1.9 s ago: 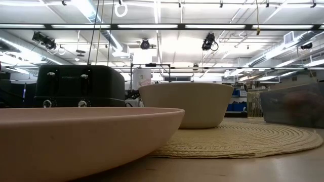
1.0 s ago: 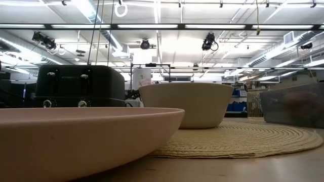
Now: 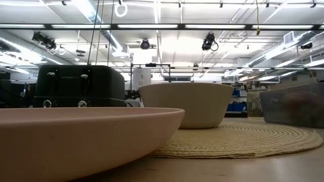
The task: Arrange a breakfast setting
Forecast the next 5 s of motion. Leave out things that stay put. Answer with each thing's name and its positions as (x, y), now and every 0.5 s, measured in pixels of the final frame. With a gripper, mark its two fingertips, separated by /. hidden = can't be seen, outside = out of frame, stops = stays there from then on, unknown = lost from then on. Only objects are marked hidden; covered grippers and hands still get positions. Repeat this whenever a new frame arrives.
orange and white cereal box: hidden hidden (297, 5) (269, 10) (254, 19) (246, 31) (245, 31) (244, 29) (245, 27) (249, 28) (249, 29)
robot's left gripper: outside outside outside outside outside outside outside outside (174, 20)/outside (180, 20)/outside (180, 20)/outside
robot's right gripper: outside outside outside outside outside/(274, 9) outside/(266, 21) outside/(262, 17) outside/(262, 15) outside/(262, 15) outside/(265, 5) outside/(261, 11)

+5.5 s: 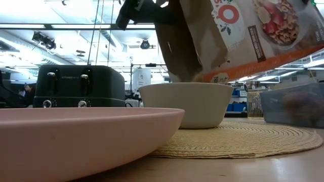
orange and white cereal box: (246, 29) (245, 24) (240, 22) (239, 24) (240, 28) (246, 19) (234, 17) (201, 23) (173, 35) (144, 46) (111, 46)
robot's left gripper: (179, 23)/outside (188, 5)/outside outside outside outside outside outside outside (163, 4)/(164, 4) (150, 22)/(151, 22) (123, 6)/(123, 6)
robot's right gripper: outside/(260, 11) outside/(262, 9) outside/(260, 14) outside/(260, 22) outside/(261, 21) outside/(263, 3) outside outside outside outside outside

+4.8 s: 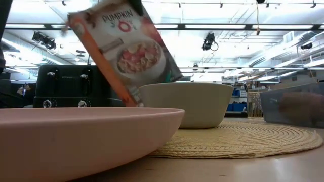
orange and white cereal box: (127, 53) (89, 34) (51, 15) (43, 25) (36, 35) (41, 40) (96, 27) (94, 30) (63, 36) (39, 42) (37, 46)
robot's left gripper: (141, 16)/(141, 15) outside outside outside outside outside outside outside (93, 0)/outside (68, 8)/(68, 8) (72, 13)/(72, 13)
robot's right gripper: outside outside outside outside outside outside outside outside outside outside outside/(172, 15)

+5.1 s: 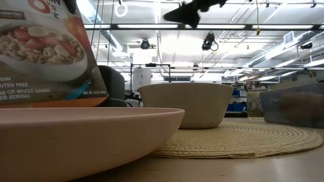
orange and white cereal box: (38, 47) (42, 51) (46, 54) (51, 57) (46, 57) (42, 58) stops
robot's left gripper: (72, 14)/(73, 14) (76, 18)/(76, 18) (79, 24)/(79, 24) (86, 25)/(87, 24) (91, 20)/(102, 16) (80, 12)/(99, 4) outside outside outside outside outside
robot's right gripper: outside/(162, 19) (121, 27)/(127, 39) (84, 51)/(89, 55) (83, 69)/(85, 70) (85, 71)/(85, 72) (87, 76)/(87, 76) (86, 75)/(87, 75) (105, 64)/(105, 65) (131, 87)/(133, 90) (129, 107)/(132, 109) (130, 100)/(137, 105)

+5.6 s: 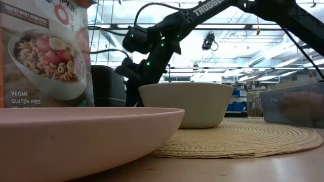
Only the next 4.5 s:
shallow pink plate: (71, 141) (71, 141) (71, 141) (71, 141) (74, 141) (77, 142) stops
round woven placemat: (208, 138) (208, 138) (208, 138) (208, 138) (209, 138) (212, 139) (216, 140) stops
robot's left gripper: outside outside outside outside outside outside outside outside outside (160, 53)/(164, 47)
robot's right gripper: (127, 110)/(135, 113) (128, 111)/(136, 112) (129, 112)/(136, 112) (130, 120)/(136, 120) (131, 121)/(135, 121) (132, 122)/(134, 121) (139, 80)/(143, 82) (160, 83)/(164, 86) (173, 19)/(175, 24) outside

